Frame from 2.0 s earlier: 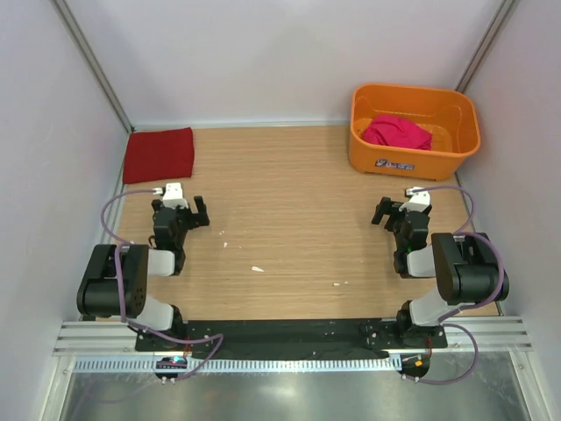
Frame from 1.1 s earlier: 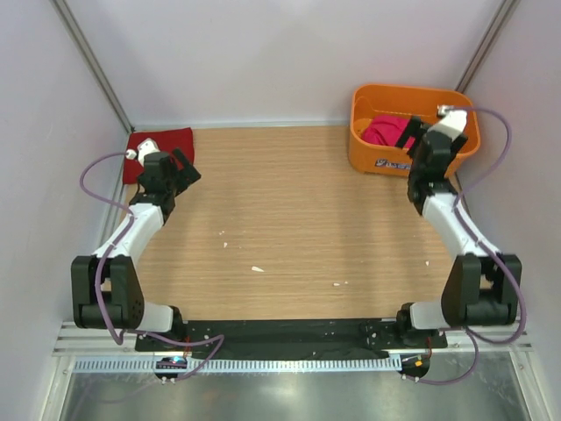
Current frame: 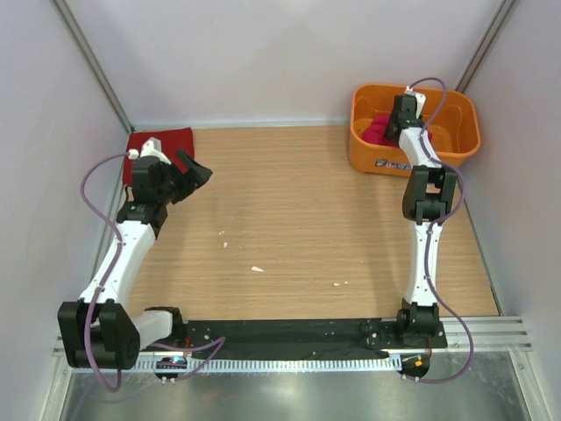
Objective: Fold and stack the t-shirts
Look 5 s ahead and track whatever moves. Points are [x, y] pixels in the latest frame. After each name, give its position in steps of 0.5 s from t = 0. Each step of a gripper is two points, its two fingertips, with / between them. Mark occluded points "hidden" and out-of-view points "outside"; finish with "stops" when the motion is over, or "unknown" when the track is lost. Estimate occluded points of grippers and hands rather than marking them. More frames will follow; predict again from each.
pink t-shirt: [396, 134] [395, 131] [398, 113] [363, 125] [293, 205] [261, 261] [261, 261] [274, 253] [300, 246] [292, 245] [288, 237]
robot's left gripper: [191, 184]/[210, 171] [195, 188]/[210, 177] [200, 191]/[215, 180] [214, 195]/[231, 183] [213, 204]/[230, 196] [248, 277]/[268, 273] [259, 308]/[286, 311] [264, 300]/[264, 300] [222, 241]/[222, 241] [209, 190]/[224, 187] [207, 245]/[232, 240]
robot's right gripper: [392, 135]/[405, 139] [401, 115]/[401, 115] [417, 69]/[417, 69] [386, 17]/[386, 17] [316, 196]/[335, 195] [317, 255]/[337, 257] [311, 239]/[327, 240] [327, 231]/[327, 231] [360, 229]/[361, 228] [344, 184]/[350, 185] [332, 238]/[349, 237]

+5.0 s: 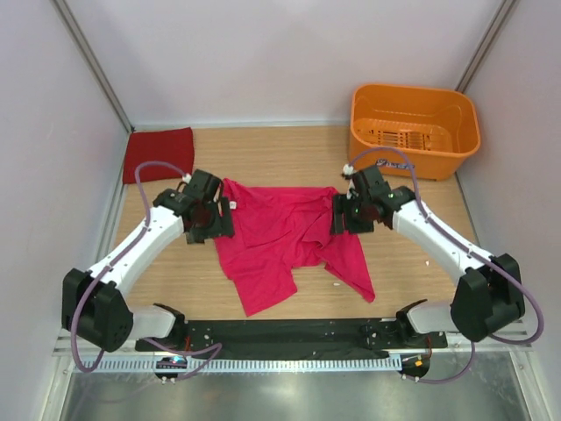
pink t-shirt: [288, 237] [287, 237] [282, 235] [279, 234] [278, 233] [269, 228] stops
robot's left gripper: [206, 240]/[231, 234] [214, 254]/[234, 245] [202, 240]/[208, 236] [195, 239]/[210, 229] [208, 236]/[208, 236] [197, 247]/[209, 237] [207, 269]/[216, 261] [207, 272]/[216, 263] [208, 288]/[219, 278] [212, 307]/[220, 300] [213, 295]/[221, 288]
robot's right gripper: [332, 232]/[350, 231] [327, 246]/[333, 246] [337, 212]/[338, 212] [357, 208]/[377, 209] [363, 254]/[373, 256] [361, 269]/[373, 273] [368, 271]/[381, 278] [371, 275]/[380, 281] [372, 276]/[372, 276] stops

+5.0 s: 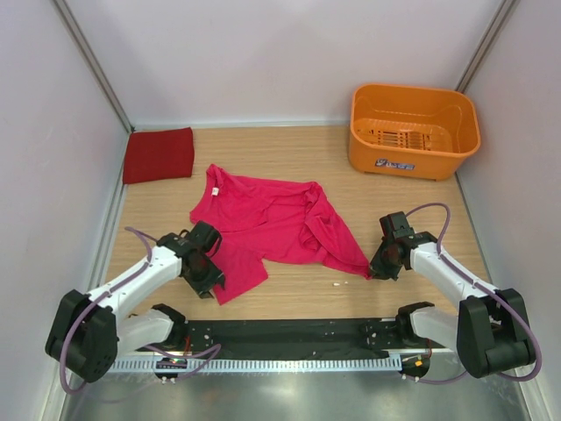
pink t-shirt: [269, 228] [269, 228] [269, 227] [270, 204] [232, 205] [206, 217] [216, 223] [265, 239] [302, 223] [305, 221] [307, 224]
robot's left gripper: [213, 295]/[221, 288] [215, 303]/[223, 296] [219, 292]/[219, 292] [195, 179]/[195, 179] [98, 133]/[98, 133] [99, 79]/[99, 79] outside [220, 61]/[220, 61] [254, 147]/[254, 147] [253, 141]/[253, 141] [239, 142]/[239, 142]
robot's right gripper: [371, 275]/[371, 276] [370, 275]/[370, 275] [370, 273]/[370, 274] [370, 221]/[370, 222] [384, 213]/[385, 213] [376, 174]/[377, 174] [424, 216]/[424, 215] [380, 163]/[380, 164] [390, 195]/[390, 195] [405, 188]/[405, 188] [407, 183]/[408, 183]

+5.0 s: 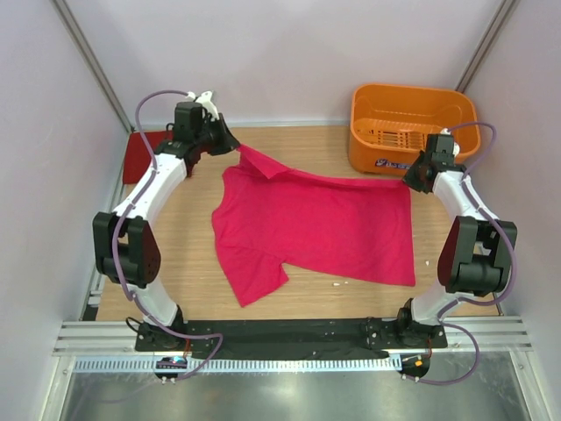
robot's left gripper: [239, 143]/[239, 143] [237, 176]/[237, 176] [235, 200]/[235, 200] [218, 177]/[233, 171] [233, 165]/[242, 161] [238, 168]/[240, 168] [235, 169]/[235, 169] [227, 167]/[227, 167] [216, 162]/[223, 156] [218, 182]/[226, 177] [212, 210]/[215, 208]
robot's right gripper: [407, 183]/[408, 183] [407, 189]/[408, 190] [408, 197]/[409, 198] [410, 190]/[426, 202] [401, 183]/[413, 193] [397, 192]/[411, 202] [401, 193]/[411, 199] [407, 199]/[407, 199] [405, 190]/[413, 195] [391, 186]/[406, 193] [361, 209]/[374, 213]

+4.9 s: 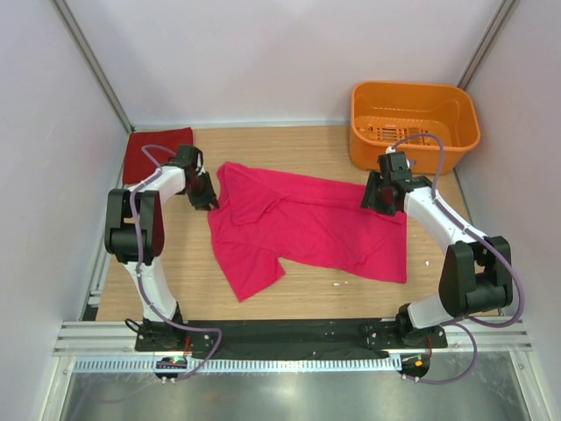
robot's left gripper: [212, 209]/[218, 206] [206, 209]/[206, 209] [194, 206]/[202, 202] [221, 203]/[225, 201] [227, 204]/[230, 202] [229, 205]/[232, 204] [230, 207]/[233, 206] [230, 208]/[233, 207] [232, 210]/[234, 209] [232, 209]/[234, 208] [225, 196]/[234, 190]
robot's right gripper: [363, 206]/[377, 210] [340, 214]/[353, 217] [290, 206]/[293, 208] [257, 211]/[260, 213] [259, 213]/[262, 215] [260, 213]/[263, 215] [260, 212]/[263, 214] [261, 213]/[261, 213] [265, 213]/[265, 213] [275, 214]/[275, 214] [307, 206]/[323, 209]

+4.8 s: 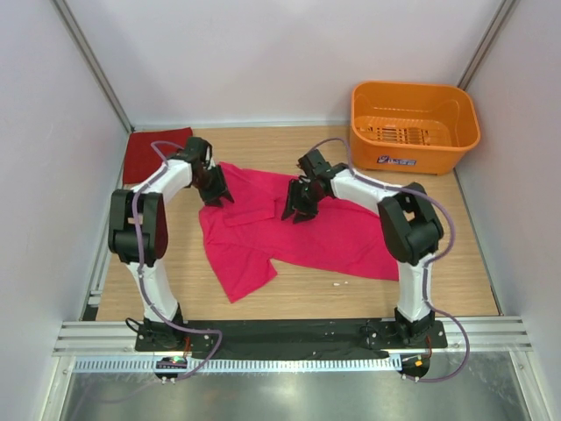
pink t-shirt: [294, 228] [292, 228] [284, 225] [277, 223] [274, 222] [274, 222] [274, 222] [273, 223] [273, 224] [273, 223] [279, 210]
robot's left gripper: [224, 205]/[233, 200] [235, 199]/[243, 195] [216, 194]/[226, 189] [184, 197]/[201, 188] [186, 260]/[198, 250] [194, 268]/[201, 262] [196, 266]/[196, 266] [195, 264]/[195, 264] [193, 265]/[193, 265] [192, 258]/[192, 258] [199, 203]/[199, 203]
robot's right gripper: [284, 218]/[294, 221] [343, 211]/[370, 214] [358, 225]/[385, 231] [353, 246]/[372, 254] [357, 253]/[372, 263] [359, 251]/[373, 261] [366, 260]/[376, 269] [368, 265]/[378, 274] [372, 272]/[372, 272] [376, 259]/[376, 259] [378, 237]/[378, 237]

